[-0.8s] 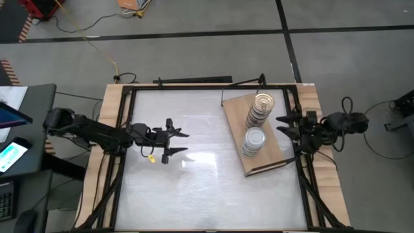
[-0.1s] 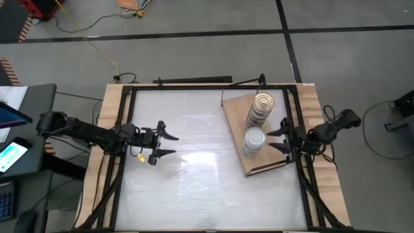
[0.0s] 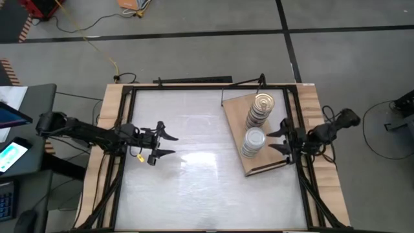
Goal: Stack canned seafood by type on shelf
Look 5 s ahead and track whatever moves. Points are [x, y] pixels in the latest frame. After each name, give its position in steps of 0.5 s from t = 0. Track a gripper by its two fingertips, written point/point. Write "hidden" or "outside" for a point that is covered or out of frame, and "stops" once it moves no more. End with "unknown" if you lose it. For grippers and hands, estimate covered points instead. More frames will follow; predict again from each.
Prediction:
robot's left gripper: [178, 140]/[176, 151] [173, 139]/[171, 149] [173, 146]/[169, 156] [173, 145]/[170, 156] [174, 140]/[172, 151] [174, 141]/[172, 151] [174, 144]/[172, 154] [170, 147]/[169, 156] [169, 148]/[168, 157] [167, 145]/[166, 155] [166, 140]/[165, 150]
robot's right gripper: [269, 144]/[268, 135] [268, 152]/[266, 142] [272, 160]/[268, 150] [280, 166]/[274, 156] stops

